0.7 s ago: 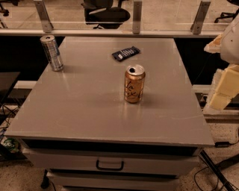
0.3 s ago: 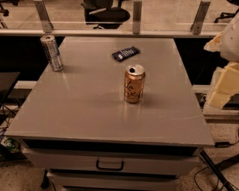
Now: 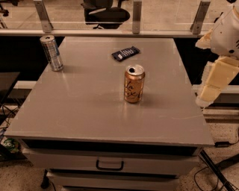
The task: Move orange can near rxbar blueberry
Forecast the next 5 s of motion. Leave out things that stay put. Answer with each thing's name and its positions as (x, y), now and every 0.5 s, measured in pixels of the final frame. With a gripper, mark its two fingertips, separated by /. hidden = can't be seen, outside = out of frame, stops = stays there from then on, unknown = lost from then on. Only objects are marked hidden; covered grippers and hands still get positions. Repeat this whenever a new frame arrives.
orange soda can: (134, 84) (134, 84) (134, 84) (134, 84) (134, 84) (134, 84) (134, 84) (134, 84) (131, 81) (127, 73) (127, 58)
robot gripper: (201, 104)/(196, 45) (177, 100)/(177, 48) (160, 99)/(161, 51) (150, 100)/(151, 54) (145, 100)/(146, 55) (142, 100)/(142, 56) (139, 99)/(139, 58) (135, 95)/(136, 65) (130, 86)/(132, 68) (126, 76)/(128, 61) (126, 60)/(128, 48)

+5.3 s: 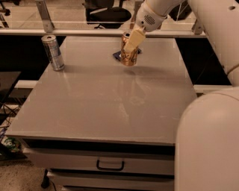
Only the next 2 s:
orange soda can: (130, 48) (134, 48) (136, 49) stops
robot gripper: (127, 50)/(130, 39) (130, 48)/(133, 38) (132, 49)/(135, 40) (132, 50)/(134, 39) (130, 51)/(133, 38)

